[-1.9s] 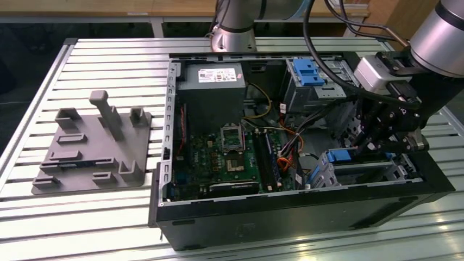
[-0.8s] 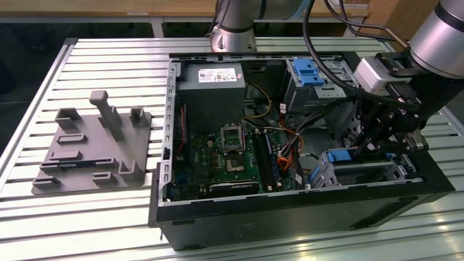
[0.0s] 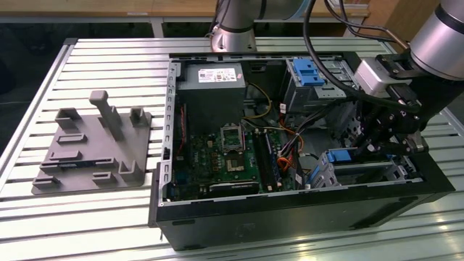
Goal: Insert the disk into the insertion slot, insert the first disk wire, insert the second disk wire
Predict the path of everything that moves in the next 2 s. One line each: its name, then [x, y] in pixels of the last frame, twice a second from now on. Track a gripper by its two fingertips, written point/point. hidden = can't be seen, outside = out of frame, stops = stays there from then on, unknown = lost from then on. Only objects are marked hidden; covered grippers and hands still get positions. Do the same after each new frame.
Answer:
gripper: [358, 149]/[361, 154] [358, 151]/[361, 155] [358, 150]/[362, 157] [358, 141]/[368, 157] [362, 132]/[375, 153]

